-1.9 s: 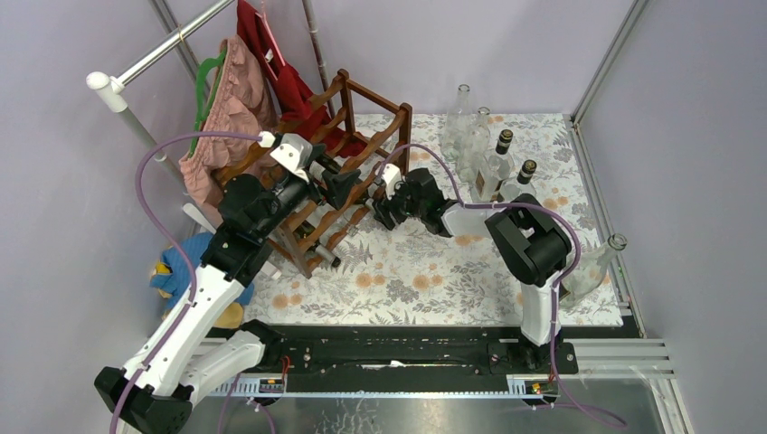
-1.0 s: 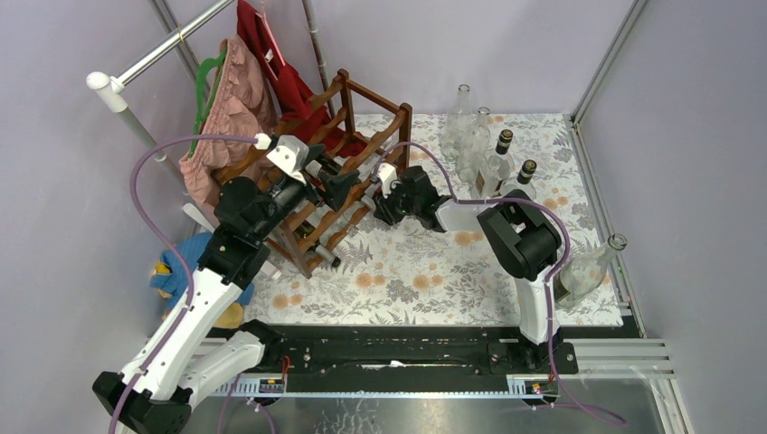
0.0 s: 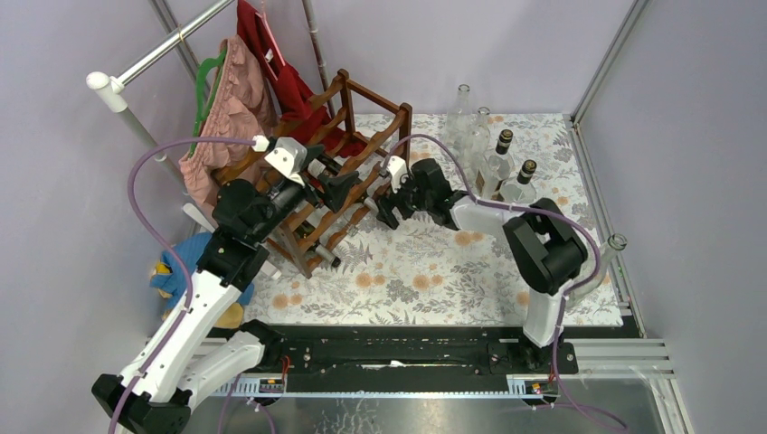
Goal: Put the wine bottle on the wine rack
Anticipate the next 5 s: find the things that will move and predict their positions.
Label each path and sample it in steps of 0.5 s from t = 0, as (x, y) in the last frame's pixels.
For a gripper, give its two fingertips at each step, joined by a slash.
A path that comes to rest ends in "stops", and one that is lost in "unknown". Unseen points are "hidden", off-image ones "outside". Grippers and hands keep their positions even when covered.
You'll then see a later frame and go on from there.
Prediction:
clear square liquor bottle: (513, 201) (513, 201) (513, 201) (513, 201) (513, 201) (513, 201) (513, 201) (513, 201) (511, 202) (494, 211) (473, 223)
robot's left gripper: (325, 146)/(358, 170) (326, 146)/(359, 171) (330, 148)/(361, 174) (333, 150)/(363, 175) (333, 149)/(364, 174) (332, 149)/(363, 174) (332, 149)/(363, 174) (334, 149)/(364, 174) (334, 149)/(365, 174) (338, 150)/(368, 176) (399, 196)/(412, 238)
robot's right gripper: (378, 217)/(395, 196) (418, 251)/(422, 216) (464, 193)/(485, 159) (499, 165)/(536, 144) (520, 164)/(555, 151) (510, 173)/(537, 163) (509, 178)/(535, 168) (516, 178)/(531, 171) (518, 178)/(528, 174) (508, 191)/(518, 187) (491, 205)/(499, 203)

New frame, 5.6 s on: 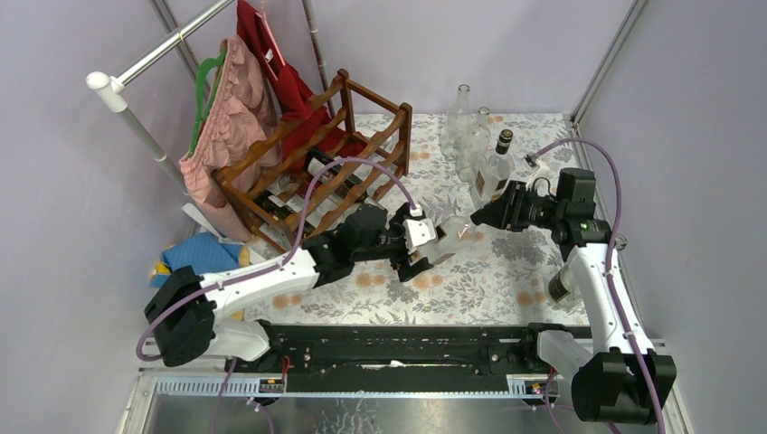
clear square liquor bottle: (446, 237) (442, 236) (440, 248) (439, 260) (436, 264) (435, 266) (435, 267) (434, 270) (431, 275) (426, 281) (423, 282)
robot's left gripper: (424, 230)/(434, 266) (423, 238)/(433, 267) (419, 252)/(424, 277) (416, 260)/(417, 286) (414, 264)/(415, 289) (415, 265)/(415, 290) (416, 267)/(416, 292) (416, 267)/(416, 292) (414, 270)/(413, 295) (410, 274)/(410, 298) (409, 276)/(409, 300)
robot's right gripper: (474, 215)/(480, 215) (470, 213)/(475, 213) (469, 214)/(484, 209) (490, 261)/(492, 221) (473, 275)/(466, 249) (470, 267)/(465, 251) (467, 270)/(463, 255) (466, 272)/(463, 260) (463, 279)/(460, 261) (457, 287)/(450, 259) (455, 284)/(449, 261)

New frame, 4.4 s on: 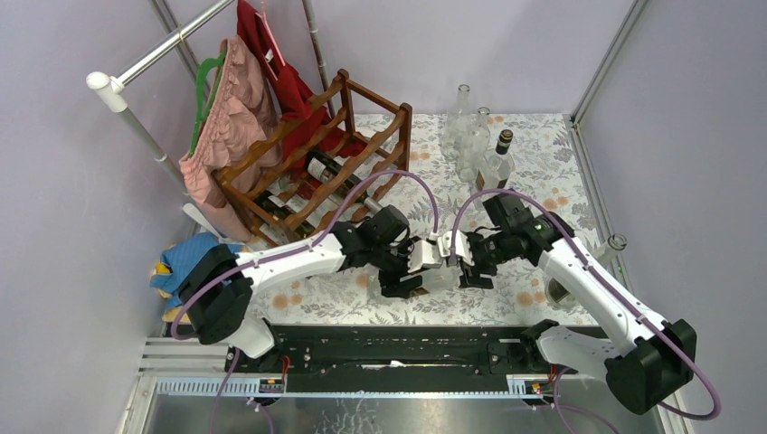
clear square liquor bottle: (427, 281) (424, 282) (422, 282) (423, 282) (423, 282) (424, 282) (426, 280) (433, 266) (438, 249) (434, 226) (431, 210)
robot's left gripper: (411, 273)/(411, 297) (409, 276)/(409, 300) (411, 275)/(411, 299) (412, 273)/(412, 298) (411, 274)/(411, 298) (411, 274)/(411, 298) (413, 269)/(413, 296) (420, 257)/(420, 289) (404, 214)/(414, 250) (375, 193)/(395, 229) (363, 195)/(386, 227)
robot's right gripper: (459, 287)/(453, 258) (454, 283)/(449, 260) (457, 286)/(452, 260) (460, 284)/(456, 261) (462, 279)/(460, 267) (462, 282)/(461, 269) (461, 283)/(461, 271) (465, 281)/(466, 269) (470, 264)/(474, 254) (465, 241)/(470, 232) (460, 224)/(466, 217)

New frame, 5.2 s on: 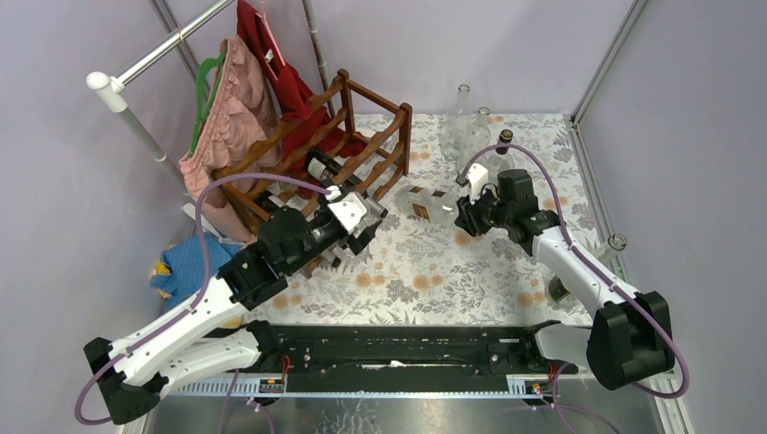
clear square liquor bottle: (430, 205) (429, 203) (428, 204) (431, 201) (423, 194) (421, 192) (417, 185) (415, 183) (413, 184) (408, 185) (402, 181)
robot's right gripper: (456, 221)/(463, 214) (453, 216)/(461, 211) (451, 215)/(459, 211) (454, 216)/(462, 214) (448, 209)/(454, 208) (444, 207)/(451, 207) (441, 201)/(447, 201) (439, 197)/(445, 199) (434, 200)/(440, 200) (428, 201)/(435, 198) (424, 195)/(431, 191)

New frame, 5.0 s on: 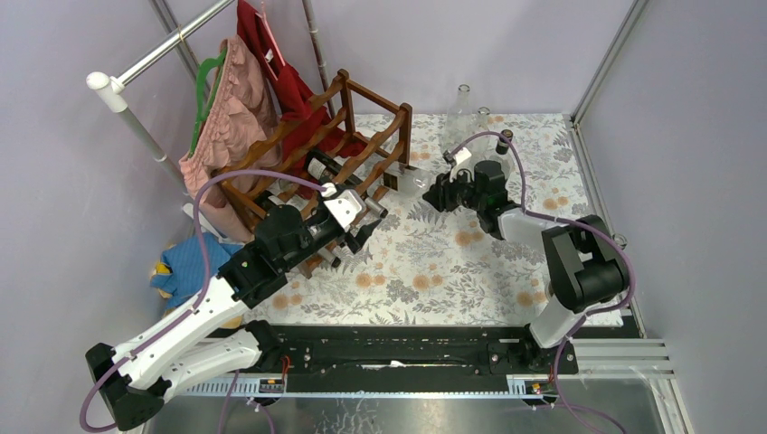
clear square liquor bottle: (401, 181) (390, 175) (383, 171) stops
dark wine bottle: (338, 179) (338, 179) (338, 179) (338, 179) (338, 179) (340, 182) (345, 192) stops
robot's left gripper: (358, 189)/(382, 220) (358, 189)/(382, 220) (359, 186)/(385, 218) (357, 135)/(391, 158) (347, 140)/(373, 157) (359, 163)/(363, 166) (360, 172)/(364, 175) (357, 176)/(372, 189) (336, 174)/(360, 196) (332, 175)/(357, 198) (329, 173)/(356, 196)
robot's right gripper: (424, 195)/(431, 190) (409, 192)/(419, 183) (407, 194)/(425, 176) (422, 213)/(433, 186) (434, 233)/(443, 204) (434, 234)/(442, 205) (432, 230)/(444, 205) (413, 213)/(434, 199) (410, 202)/(424, 194) (412, 202)/(421, 197) (415, 204)/(421, 199)

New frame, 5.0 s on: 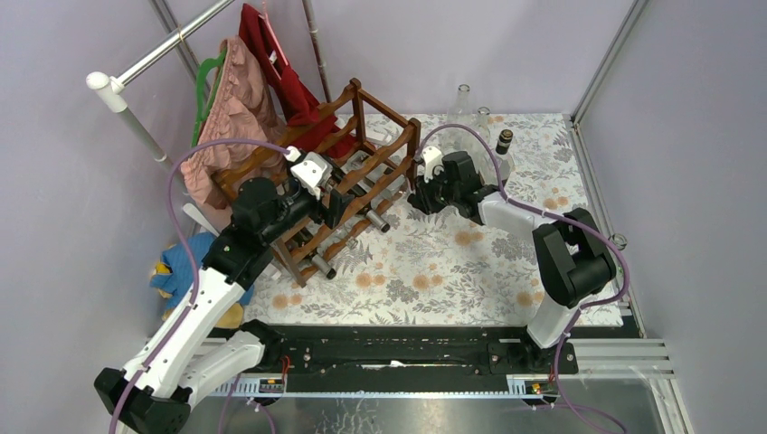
clear square liquor bottle: (382, 176) (379, 173) (376, 169) (373, 166) (369, 167) (367, 167) (367, 166) stops
robot's right gripper: (415, 204)/(421, 200) (414, 208)/(420, 204) (410, 205)/(416, 201) (406, 204)/(411, 200) (404, 205)/(410, 200) (401, 206)/(407, 203) (400, 207)/(406, 203) (398, 205)/(404, 202) stops

